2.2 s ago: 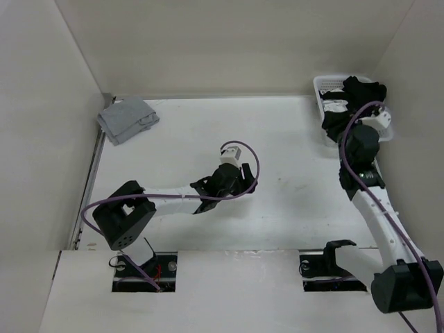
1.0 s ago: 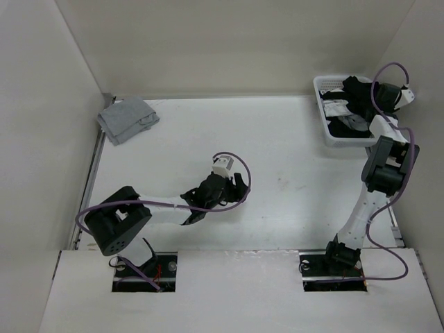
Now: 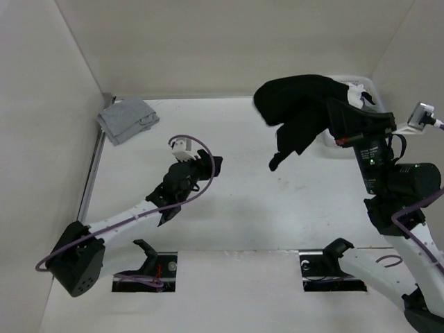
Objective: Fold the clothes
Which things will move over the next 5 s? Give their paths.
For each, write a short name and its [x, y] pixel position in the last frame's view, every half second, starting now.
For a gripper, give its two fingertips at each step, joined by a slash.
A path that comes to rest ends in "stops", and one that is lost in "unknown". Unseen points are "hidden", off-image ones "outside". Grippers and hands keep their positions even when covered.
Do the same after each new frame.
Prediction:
black tank top: [300, 111] [245, 168] [239, 182] [244, 183] [250, 186] [236, 179] [225, 167] [223, 169] [223, 169] [230, 172] [230, 176]
robot's left gripper: [207, 159]/[220, 157] [176, 171]/[188, 165] [216, 197]/[228, 199] [233, 205]/[237, 207] [195, 165]/[198, 165] [182, 178]/[185, 178] [170, 179]/[180, 173] [189, 173]/[202, 170] [209, 164]/[222, 164] [200, 146]/[202, 145] [179, 130]/[181, 129]
robot's right gripper: [326, 94]/[326, 94] [263, 149]/[271, 154] [268, 197]/[276, 199] [272, 197]/[272, 197] [303, 146]/[303, 146] [304, 96]/[304, 96] [269, 109]/[276, 113] [245, 186]/[252, 188] [237, 177]/[241, 179] [257, 171]/[257, 171] [293, 162]/[293, 162]

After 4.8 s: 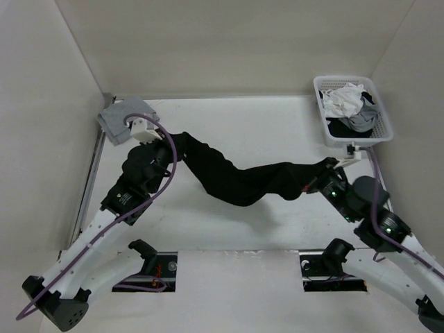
black tank top: [237, 176] [221, 177] [223, 171] [230, 166] [230, 167] [231, 169] [232, 169] [232, 169] [232, 169] [228, 171] [218, 177]
robot's left gripper: [183, 134]/[185, 133] [173, 109]/[175, 108] [196, 107]/[203, 104] [181, 171]/[190, 168] [190, 187]/[192, 186] [176, 181]/[187, 179] [182, 198]/[189, 195] [193, 185]/[205, 184] [173, 199]/[183, 197] [192, 197]/[194, 197] [187, 197]/[199, 198]
robot's right gripper: [287, 163]/[287, 163] [280, 174]/[280, 174] [279, 163]/[279, 163] [275, 161]/[278, 162] [274, 174]/[278, 175] [272, 176]/[278, 178] [266, 185]/[270, 186] [262, 184]/[267, 185] [261, 187]/[262, 187] [253, 190]/[260, 191] [253, 188]/[260, 189]

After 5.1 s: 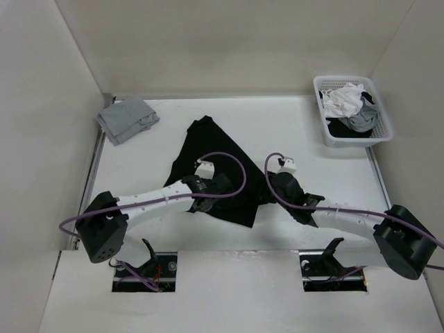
black tank top: [216, 178] [216, 178] [216, 178] [216, 178] [216, 179] [222, 160] [227, 153] [218, 150] [224, 73] [224, 140] [220, 175]
robot's left gripper: [184, 201]/[197, 203] [155, 204]/[164, 198] [157, 201]/[162, 196] [157, 193]/[159, 191] [158, 194]/[160, 192] [148, 142]/[149, 141] [98, 88]/[99, 87] [150, 77]/[151, 75] [122, 45]/[124, 43] [156, 173]/[158, 172] [158, 192]/[160, 191]
robot's right gripper: [254, 188]/[259, 189] [253, 200]/[259, 201] [254, 204]/[259, 205] [252, 218]/[260, 219] [249, 219]/[249, 219] [287, 159]/[287, 159] [352, 84]/[352, 84] [278, 55]/[278, 55] [314, 35]/[314, 35] [276, 196]/[276, 196] [269, 217]/[269, 217]

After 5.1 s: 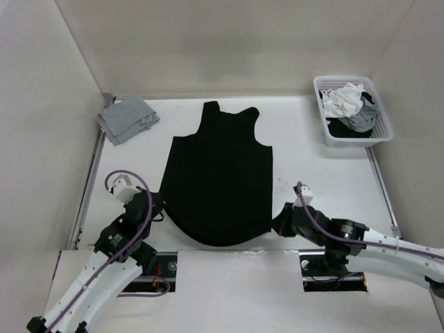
black tank top: [219, 178] [222, 155] [223, 140] [223, 133] [223, 133] [222, 135] [222, 162] [228, 190] [226, 163] [223, 174] [224, 175]
robot's left gripper: [158, 195]/[159, 193] [164, 113]/[166, 111] [162, 142]/[168, 136] [164, 164]/[170, 155] [168, 157]/[170, 154] [165, 152]/[166, 151] [130, 139]/[131, 138] [166, 147]/[168, 145] [167, 135]/[169, 134] [159, 172]/[162, 169] [161, 180]/[165, 175]
robot's right gripper: [268, 222]/[268, 222] [282, 121]/[282, 121] [274, 135]/[275, 135] [271, 164]/[277, 168] [270, 164]/[271, 165] [272, 152]/[272, 152] [307, 148]/[307, 148] [283, 139]/[283, 139] [284, 138]/[284, 138] [280, 188]/[280, 188] [278, 185]/[284, 189]

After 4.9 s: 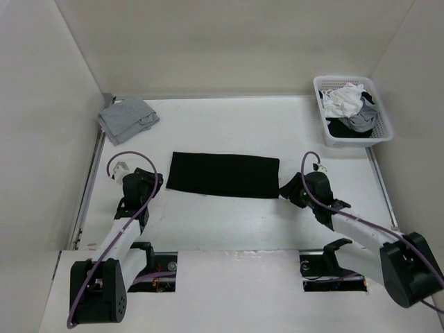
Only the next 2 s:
black tank top: [223, 175] [226, 174] [245, 173] [236, 175] [236, 176]
robot's left gripper: [156, 180]/[160, 174] [180, 182]/[185, 178] [201, 175]/[206, 173] [181, 172]/[185, 169] [177, 180]/[183, 175]
robot's right gripper: [279, 189]/[287, 194] [279, 175]/[279, 175] [281, 150]/[281, 150] [215, 163]/[220, 163] [251, 171]/[251, 171]

